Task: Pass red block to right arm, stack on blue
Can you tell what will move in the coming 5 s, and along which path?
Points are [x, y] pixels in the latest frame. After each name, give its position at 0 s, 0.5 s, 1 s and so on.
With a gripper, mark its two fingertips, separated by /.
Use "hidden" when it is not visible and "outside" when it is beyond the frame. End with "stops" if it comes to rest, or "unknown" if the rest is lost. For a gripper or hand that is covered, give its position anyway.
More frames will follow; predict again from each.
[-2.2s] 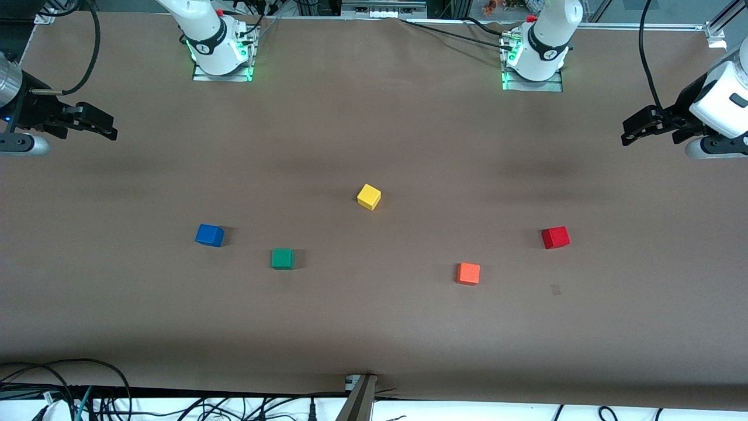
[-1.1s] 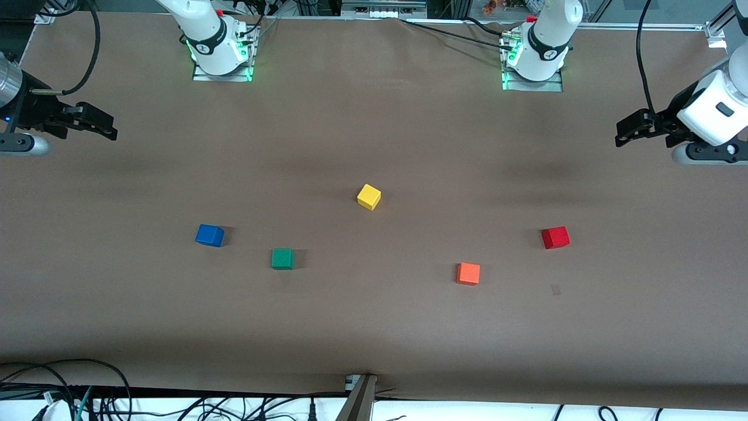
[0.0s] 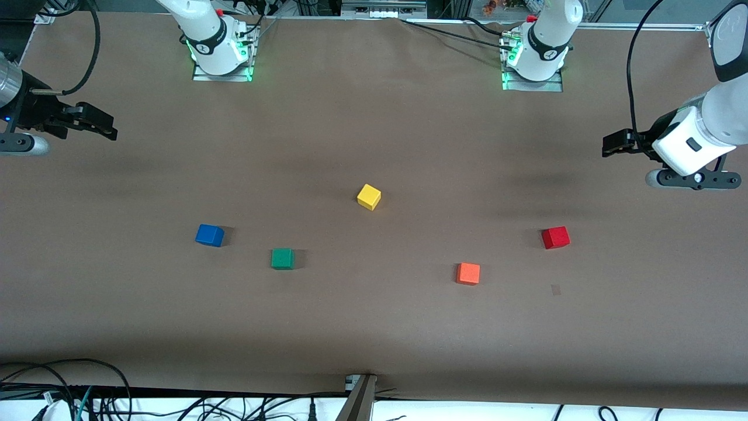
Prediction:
red block: [555, 237] [555, 237] [555, 237] [555, 237] [555, 237] [555, 237] [564, 240] [562, 241] [546, 241] [519, 234] [479, 218]
robot's left gripper: [605, 152]/[648, 154] [582, 177]/[621, 173] [562, 203]/[596, 199] [551, 226]/[583, 221] [542, 237]/[572, 234] [544, 239]/[566, 236] [551, 238]/[569, 238] [556, 240]/[574, 243] [542, 235]/[559, 244] [516, 224]/[526, 241] [477, 201]/[478, 224]
robot's right gripper: [68, 134]/[113, 136] [68, 134]/[113, 136] [68, 134]/[113, 136] [68, 134]/[113, 135] [68, 134]/[113, 135] [68, 134]/[113, 135] [68, 134]/[113, 135] [69, 134]/[114, 135] [95, 142]/[131, 142] [150, 162]/[174, 162] [219, 182]/[228, 181]

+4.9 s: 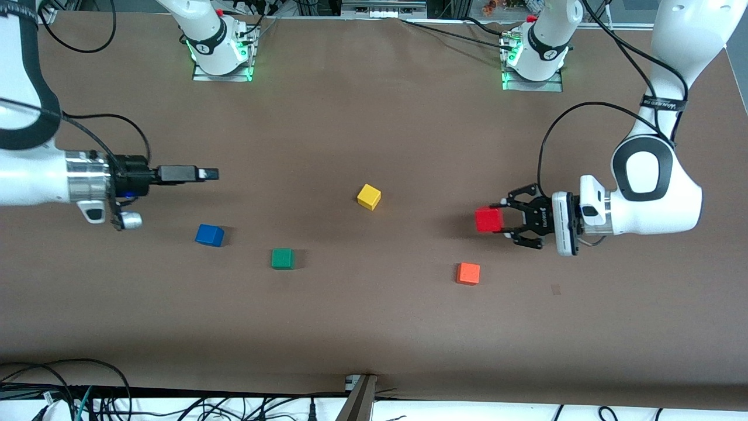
red block: [489, 220] [443, 209] [398, 198] [362, 190] [359, 192] [359, 192] [357, 193] [343, 199] [297, 212] [254, 223] [220, 227]
robot's left gripper: [489, 207]/[492, 229] [416, 184]/[412, 210] [377, 175]/[373, 201] [365, 177]/[362, 203] [364, 179]/[361, 205] [364, 179]/[361, 205] [366, 176]/[362, 212] [386, 177]/[380, 220] [452, 188]/[443, 230] [539, 184]/[538, 227] [582, 147]/[599, 190]
robot's right gripper: [205, 177]/[218, 174] [281, 201]/[284, 201] [323, 194]/[326, 194] [341, 193]/[342, 195] [349, 190]/[353, 193] [358, 190]/[362, 192] [359, 191]/[362, 193] [350, 197]/[353, 198] [304, 214]/[316, 213] [237, 226]/[254, 224] [195, 231]/[214, 229]

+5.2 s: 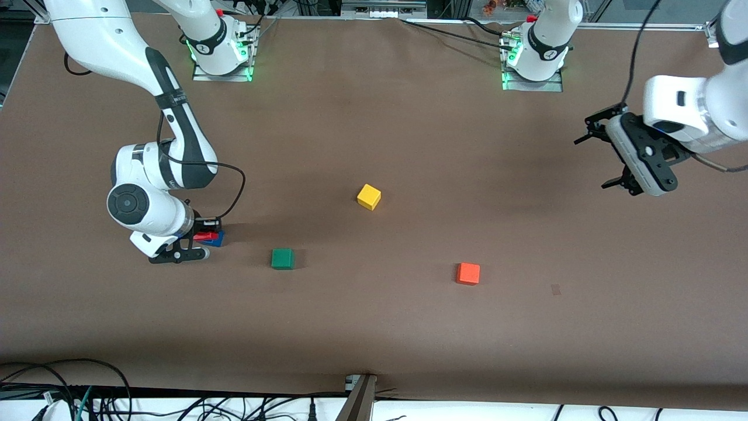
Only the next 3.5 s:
robot's left gripper: [579, 143]/[604, 183] [598, 148]/[642, 176] [622, 161]/[675, 177] [631, 146]/[684, 153] stops
robot's right gripper: [195, 231]/[214, 230] [189, 233]/[208, 232] [188, 232]/[207, 232] [185, 231]/[214, 231] [170, 235]/[203, 235] [105, 206]/[146, 209] [54, 155]/[100, 160] [55, 140]/[98, 145]

